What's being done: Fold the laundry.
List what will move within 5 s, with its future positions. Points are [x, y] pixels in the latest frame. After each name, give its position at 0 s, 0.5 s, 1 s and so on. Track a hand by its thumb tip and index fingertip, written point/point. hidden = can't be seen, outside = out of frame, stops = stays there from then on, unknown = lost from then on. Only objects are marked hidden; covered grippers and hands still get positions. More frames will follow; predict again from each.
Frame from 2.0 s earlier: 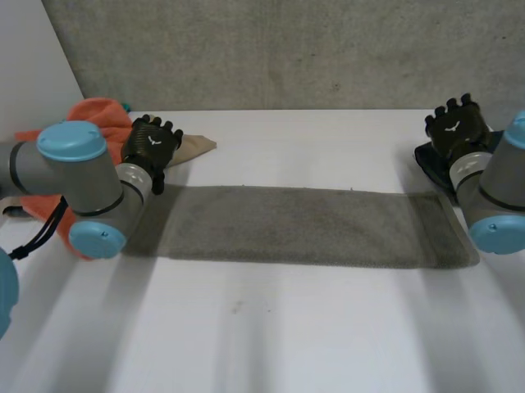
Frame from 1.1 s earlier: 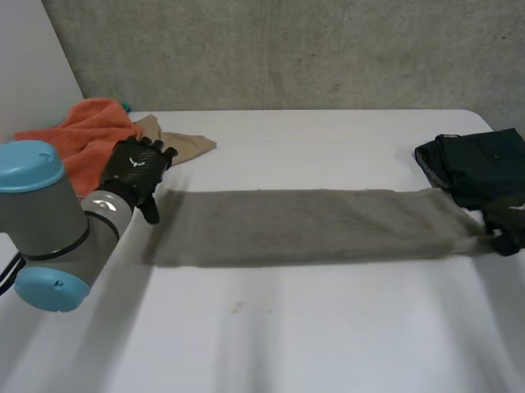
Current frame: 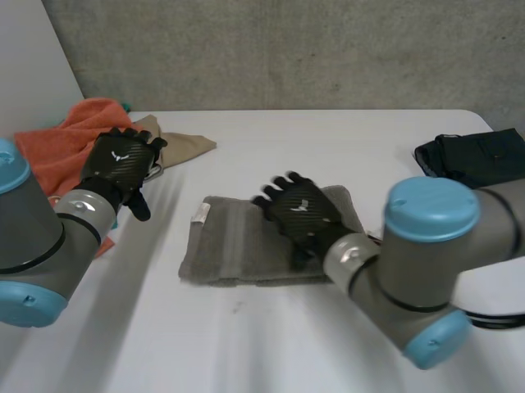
gray towel: [273, 237] [294, 236] [264, 251] [264, 251] [264, 251] [263, 251] [246, 234] [315, 138] [489, 135] [490, 141] [490, 146]
left robot hand: [145, 218]/[165, 143] [157, 217]/[177, 140] [189, 199]/[205, 113] [235, 287]/[235, 214] [236, 220]/[256, 141] [274, 224]/[319, 143] [270, 214]/[317, 133] [257, 161]/[303, 73] [262, 162]/[309, 73] [190, 159]/[225, 80] [118, 157]/[141, 87]
right robot hand: [297, 265]/[253, 201] [377, 221]/[357, 182] [275, 265]/[222, 197] [303, 274]/[276, 212] [319, 262]/[285, 193] [300, 300]/[259, 230] [294, 256]/[267, 218] [345, 141]/[326, 100] [515, 147]/[514, 111] [466, 170]/[452, 120] [417, 192]/[389, 130]

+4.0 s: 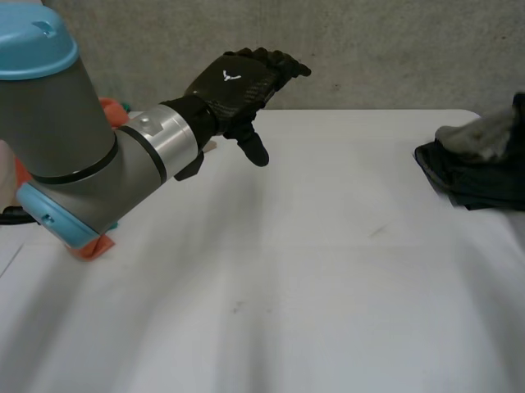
gray towel: [489, 135] [490, 141] [490, 146] [491, 151] [491, 151] [491, 151] [491, 151] hidden [491, 151] stops
orange towel: [80, 174] [80, 174] [80, 174] [89, 160] [147, 122] [270, 197] [341, 242] [316, 203] [295, 206] [299, 216] [299, 216]
left robot hand: [262, 162]/[309, 73] [190, 159]/[225, 80] [118, 157]/[141, 87] [71, 136]/[81, 79] [131, 76]/[132, 38] [201, 162]/[216, 104] [248, 226]/[267, 172] [240, 182]/[249, 146] [239, 175]/[248, 143] [200, 197]/[220, 130] [176, 236]/[196, 174]
right robot hand: [515, 147]/[514, 111] [466, 170]/[452, 120] [417, 192]/[389, 130] [384, 213]/[345, 141] [414, 224]/[380, 152] [444, 226]/[420, 154] [424, 244]/[410, 192] [391, 199]/[380, 176] [381, 148]/[370, 131] [393, 180]/[377, 115] [396, 251]/[378, 207]

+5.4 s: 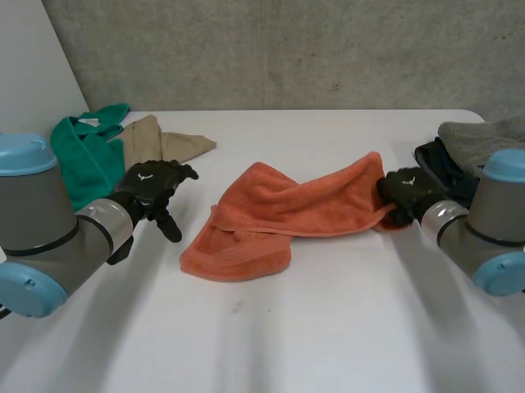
orange towel: [296, 214] [377, 133] [340, 160] [331, 91] [310, 72] [265, 171] [262, 183] [277, 240] [272, 205] [279, 209] [280, 209]
left robot hand: [176, 239]/[197, 178] [214, 242]/[234, 186] [129, 133]/[130, 111] [111, 68]/[113, 50] [108, 61]/[112, 43] [127, 197]/[137, 171] [100, 233]/[115, 203] [89, 284]/[113, 252] [130, 188]/[144, 161] [150, 188]/[172, 132] [145, 210]/[170, 148]
right robot hand: [392, 219]/[381, 196] outside outside outside [464, 51]/[454, 43] [420, 198]/[406, 175] [437, 228]/[418, 208] [486, 274]/[454, 248] [433, 179]/[418, 154] [431, 165]/[418, 108] [432, 217]/[419, 186]

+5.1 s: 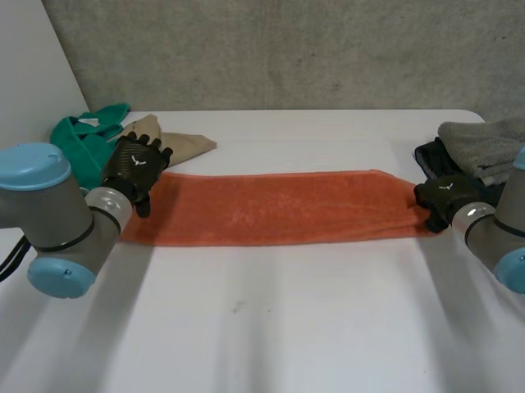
orange towel: [281, 209] [371, 225] [290, 229] [274, 230] [270, 229] [306, 249] [285, 262] [277, 265] [277, 267] [275, 268] [269, 261]
left robot hand: [144, 214]/[170, 151] [135, 214]/[162, 147] [144, 211]/[169, 140] [197, 235]/[221, 167] [185, 252]/[206, 186] [159, 235]/[187, 163] [162, 230]/[188, 154] [245, 225]/[268, 143] [240, 294]/[251, 217] [256, 244]/[292, 164] [272, 214]/[323, 134]
right robot hand: [432, 227]/[419, 201] [523, 183]/[515, 168] [294, 241]/[252, 197] [315, 266]/[283, 215] [362, 262]/[340, 221] [421, 252]/[397, 215] [295, 296]/[254, 257] [323, 252]/[296, 178] [326, 277]/[300, 211] [315, 320]/[273, 251] [304, 312]/[263, 248]

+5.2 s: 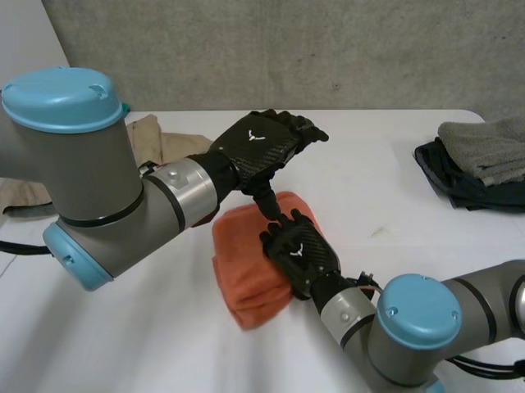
gray towel: [491, 151] [491, 151] [491, 151] [491, 154] [491, 161] [491, 162] [491, 162] [491, 162] [491, 162] hidden hidden
orange towel: [266, 257] [268, 209] [362, 129] [479, 95] [488, 133] [490, 141] stops
green towel: [89, 168] [89, 168] [89, 168] [89, 168] [89, 168] [89, 166] [89, 164] [149, 174] [242, 215] [256, 219] [260, 214]
left robot hand: [274, 217]/[326, 138] [267, 197]/[318, 115] [258, 162]/[307, 71] [264, 152]/[313, 54] [276, 156]/[329, 58] [202, 160]/[237, 89] [106, 163]/[117, 127] [128, 141]/[139, 94] [205, 166]/[222, 94] [193, 181]/[209, 129] [172, 208]/[187, 174]
right robot hand: [299, 295]/[263, 237] [305, 228]/[278, 186] [398, 138]/[384, 98] [514, 95]/[513, 56] outside outside [379, 248]/[336, 179] [395, 244]/[360, 172] [414, 242]/[388, 166] [385, 238]/[363, 181] [363, 226]/[342, 187]

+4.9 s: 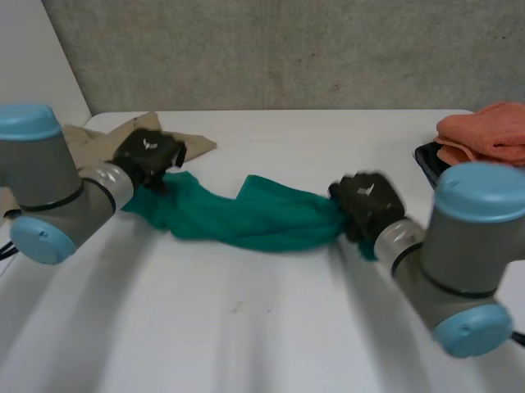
green towel: [250, 214] [299, 211] [297, 182] [302, 185] [285, 88] [271, 216] [271, 215] [274, 208] [274, 160] [268, 104] [266, 199]
left robot hand: [165, 190]/[180, 164] [199, 280]/[218, 214] [235, 237]/[259, 179] [194, 173]/[204, 144] [171, 100]/[184, 63] [173, 244]/[194, 191] [174, 234]/[192, 196] [135, 199]/[150, 169] [132, 140]/[139, 113] [122, 124]/[129, 95] [141, 251]/[155, 221]
right robot hand: [352, 234]/[333, 196] [405, 192]/[378, 150] [379, 127]/[336, 72] [419, 158]/[394, 123] [413, 88]/[402, 54] [381, 239]/[357, 202] [393, 234]/[366, 197] [440, 189]/[402, 156] [437, 135]/[410, 111] [426, 103]/[412, 82] [397, 236]/[375, 205]

